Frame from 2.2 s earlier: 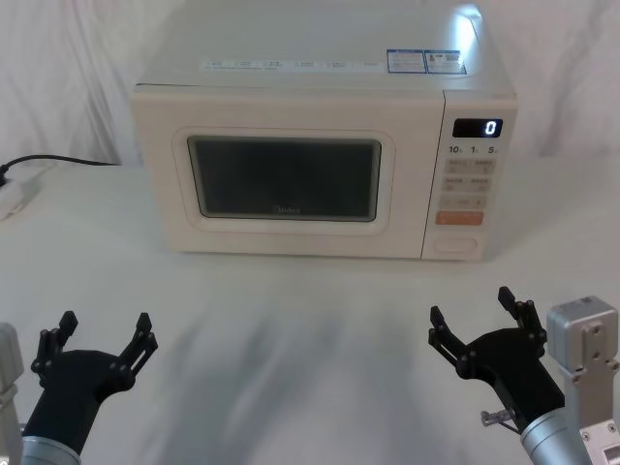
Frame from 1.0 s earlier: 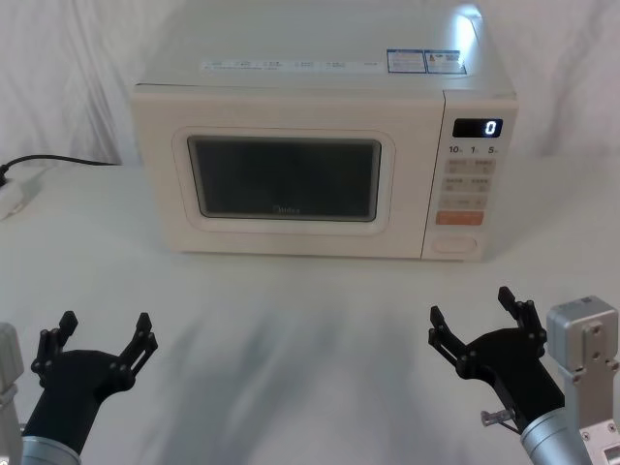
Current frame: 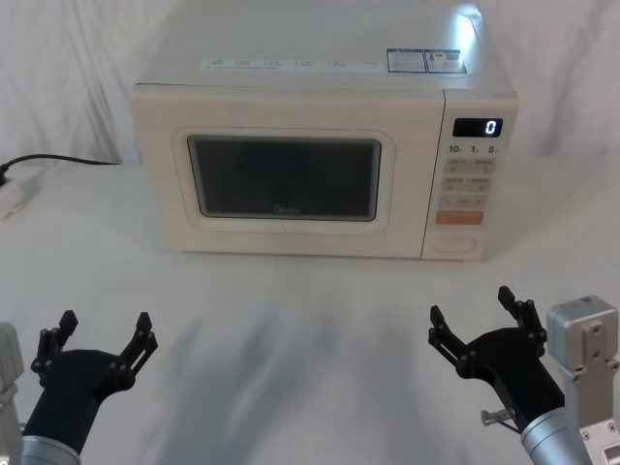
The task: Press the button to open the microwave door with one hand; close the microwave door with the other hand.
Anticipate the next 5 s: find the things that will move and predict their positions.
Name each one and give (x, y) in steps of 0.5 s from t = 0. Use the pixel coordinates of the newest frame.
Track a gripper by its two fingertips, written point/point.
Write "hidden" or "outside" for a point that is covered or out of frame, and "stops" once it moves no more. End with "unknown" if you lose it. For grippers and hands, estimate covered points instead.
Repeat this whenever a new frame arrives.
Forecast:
robot's right gripper: (433, 301)/(499, 285) (438, 299)/(493, 285) (453, 296)/(478, 289) (467, 296)/(469, 296) (467, 296)/(469, 296) (473, 298)/(475, 298) (460, 287)/(462, 286) (460, 270)/(462, 269) (455, 259)/(456, 258) (450, 252)/(452, 251) (449, 244)/(451, 244)

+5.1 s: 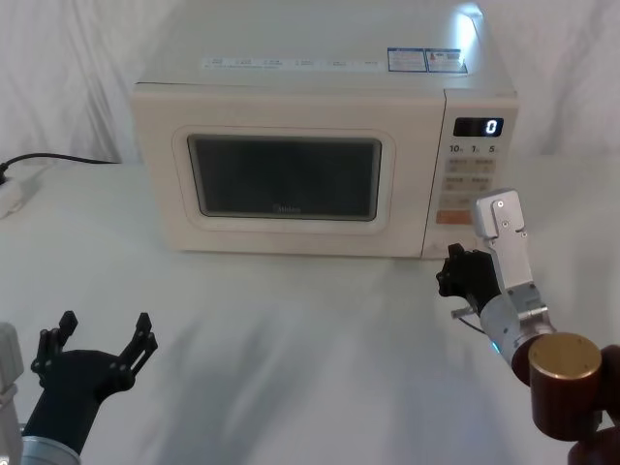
white microwave door: (292, 171) (292, 171) (292, 171) (292, 171) (292, 171) (276, 205) (246, 244) (202, 272) (194, 274) stops
robot's right gripper: (449, 242)/(451, 241) (452, 239)/(453, 238) (451, 236)/(453, 236) (450, 236)/(452, 236) (448, 234)/(450, 233) (448, 232)/(450, 232) (451, 231)/(452, 231) (447, 235)/(449, 235) (438, 240)/(439, 240) (435, 249)/(437, 248) (454, 252)/(479, 245)

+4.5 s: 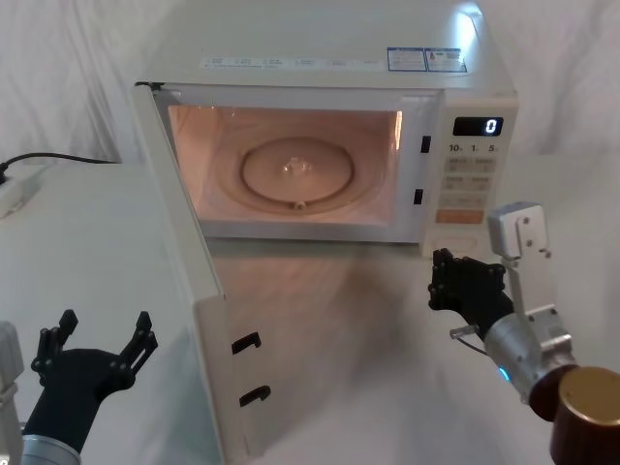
robot's right gripper: (435, 249)/(437, 248) (454, 252)/(479, 245) (480, 261)/(535, 249) (491, 268)/(554, 257) stops

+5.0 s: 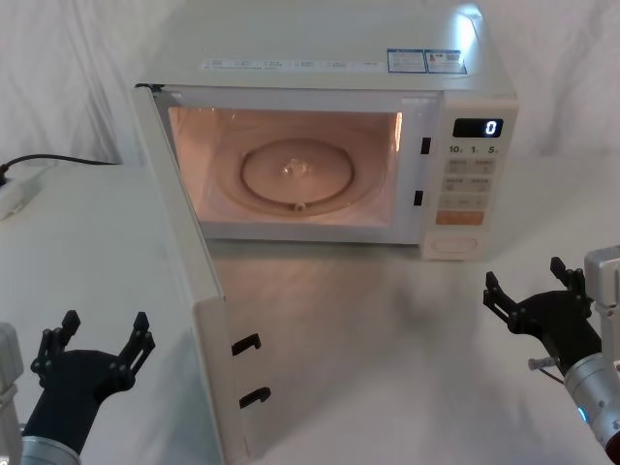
white microwave door: (194, 274) (194, 274) (194, 274) (194, 274) (194, 274) (194, 274) (194, 274) (194, 274) (205, 271) (232, 256) (263, 233)
robot's left gripper: (71, 311)/(136, 311) (87, 311)/(121, 311) (100, 315)/(104, 315) (94, 308)/(96, 308) (82, 293)/(84, 293) (81, 271)/(83, 271) (98, 256)/(100, 256) (149, 235)/(151, 235) (168, 223)/(169, 223) (205, 205)/(207, 205) (237, 189)/(239, 189)

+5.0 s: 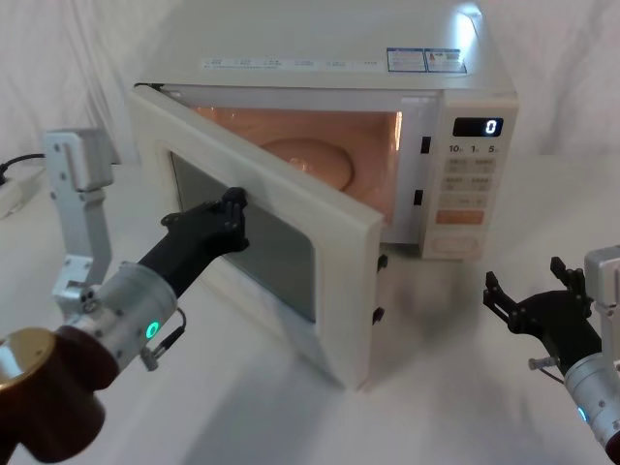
white microwave door: (263, 233) (282, 209) (287, 194) (291, 181) (291, 178) (291, 175) (293, 173) stops
robot's left gripper: (237, 189)/(239, 189) (266, 167)/(268, 167) (280, 147)/(282, 147) (283, 139)/(285, 139) (290, 128)/(292, 128) (289, 119)/(291, 119) (290, 118)/(292, 118) (291, 116)/(293, 116) (290, 115)/(292, 115) (289, 132)/(291, 132) (254, 151)/(255, 151)

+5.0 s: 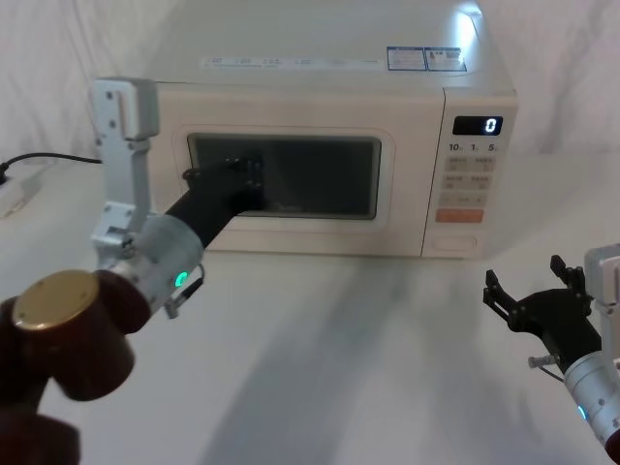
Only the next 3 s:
robot's left gripper: (254, 151)/(255, 151) (212, 173)/(233, 176) (159, 215)/(207, 221) (130, 247)/(189, 249) (129, 261)/(187, 261) stops

